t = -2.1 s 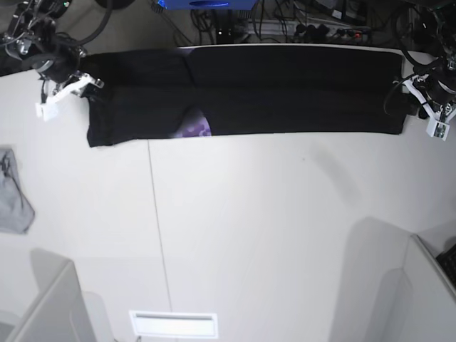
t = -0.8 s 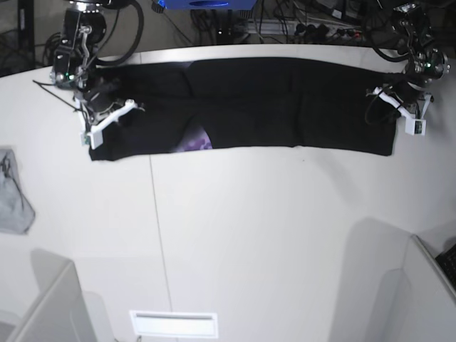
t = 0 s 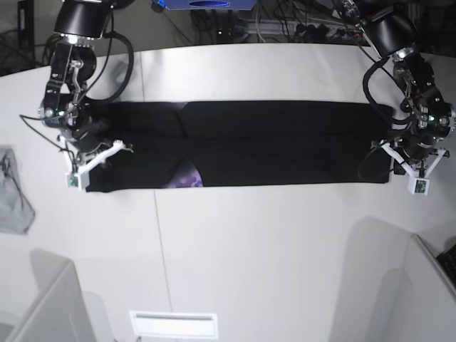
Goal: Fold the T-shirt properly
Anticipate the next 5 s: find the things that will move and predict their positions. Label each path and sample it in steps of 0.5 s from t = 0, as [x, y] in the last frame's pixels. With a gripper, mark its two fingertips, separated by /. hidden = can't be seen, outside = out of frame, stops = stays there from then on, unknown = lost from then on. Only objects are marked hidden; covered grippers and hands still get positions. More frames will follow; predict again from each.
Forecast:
black T-shirt with sun print: [237, 144] [237, 144] [237, 144] [237, 144] [238, 144] [241, 144] [241, 145] [227, 145] [220, 145] [215, 145] [214, 145]
robot's left gripper: [397, 173]/[397, 173] [406, 148]/[395, 148] [403, 140]/[376, 146] [379, 147]/[373, 148] [382, 147]/[380, 148] [395, 158]/[393, 158] [361, 155]/[358, 155] [315, 152]/[312, 151] [283, 156]/[281, 155] [258, 153]/[255, 152] [257, 152]/[254, 151]
robot's right gripper: [111, 172]/[110, 172] [108, 174]/[108, 174] [110, 159]/[110, 159] [116, 158]/[116, 158] [119, 152]/[118, 152] stops

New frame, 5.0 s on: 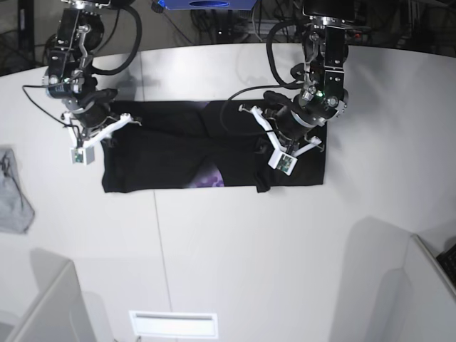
robot's left gripper: [256, 152]/[254, 151] [249, 156]/[247, 155] [248, 151]/[246, 150] [250, 158]/[228, 147] [231, 164]/[209, 151] [365, 152]/[364, 152] [389, 138]/[389, 138] [372, 137]/[371, 137] [357, 133]/[357, 133] [343, 135]/[343, 135] [338, 136]/[338, 136]
robot's right gripper: [117, 150]/[117, 150] [117, 151]/[117, 151] [117, 151]/[117, 151] [117, 152]/[117, 152] [111, 158]/[111, 158] [98, 169]/[83, 153] [122, 165]/[106, 149] [127, 163]/[110, 149] [128, 161]/[106, 151] [133, 154]/[110, 147] [140, 154]/[120, 149]

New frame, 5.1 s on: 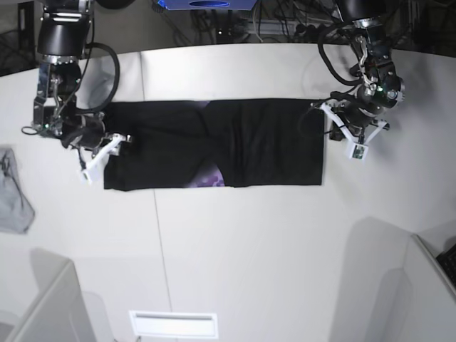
black T-shirt with sun print: [212, 144] [218, 145] [224, 145] [244, 146] [256, 147] [266, 148] [271, 148] [273, 149] [275, 149] [279, 148] [280, 148]
robot's left gripper: [327, 137]/[327, 137] [318, 138]/[318, 138] [302, 137]/[302, 137] [304, 137]/[304, 137] [323, 138]/[323, 138] [325, 138]/[325, 138] [332, 137]/[332, 137] [359, 130]/[359, 130] [369, 127]/[369, 127] [379, 126]/[379, 126] [421, 113]/[421, 113]
robot's right gripper: [136, 150]/[126, 147] [130, 155]/[127, 154] [165, 165]/[161, 165] [208, 163]/[204, 163] [247, 169]/[243, 169] [266, 177]/[262, 177] [283, 166]/[280, 166] [287, 173]/[283, 173] [290, 176]/[286, 176] [290, 175]/[286, 175] [303, 157]/[280, 157]

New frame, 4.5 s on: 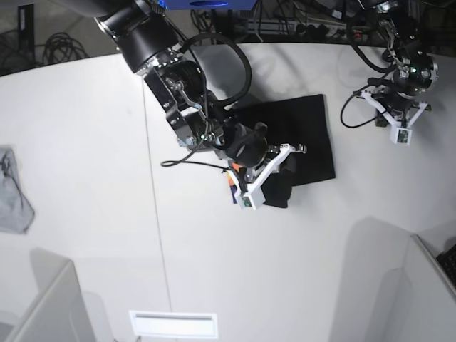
black T-shirt with sun print: [279, 148] [280, 148] [281, 148] [281, 148] [281, 148] [280, 149] [277, 149] [271, 145] [259, 130] [222, 120] [213, 119]
robot's left gripper: [379, 126]/[379, 126] [421, 113]/[421, 113] [421, 110]/[421, 110] [390, 114]/[390, 114] [371, 125]/[347, 123] [337, 151]/[312, 153] [309, 157]/[294, 161] [293, 156]/[288, 155] [274, 153]/[270, 148] [231, 149]/[228, 143] [214, 153]/[212, 147]
robot's right gripper: [290, 175]/[286, 175] [303, 157]/[280, 157] [299, 157]/[279, 162] [193, 160]/[193, 160] [136, 137]/[136, 137] [137, 129]/[137, 129] [114, 129]/[113, 129] [79, 122]/[79, 122] [71, 118]/[71, 118] [72, 117]/[72, 117] [76, 113]/[76, 113]

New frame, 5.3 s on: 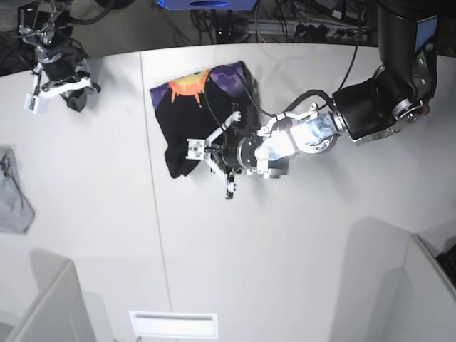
black T-shirt with sun print: [208, 118] [212, 115] [212, 114] [210, 133] [209, 137] stops
robot's left gripper: [206, 153]/[206, 146] [205, 142]/[207, 135] [201, 145]/[203, 139] [197, 179]/[206, 148] [214, 207]/[209, 182] [275, 110]/[275, 109] [291, 24]/[290, 23] outside outside outside outside
robot's right gripper: [76, 114]/[76, 114] [84, 108]/[84, 108] [83, 110]/[82, 109] [83, 110]/[83, 110] [81, 101]/[81, 101] [81, 91]/[81, 91] [91, 27]/[91, 27] outside outside outside outside

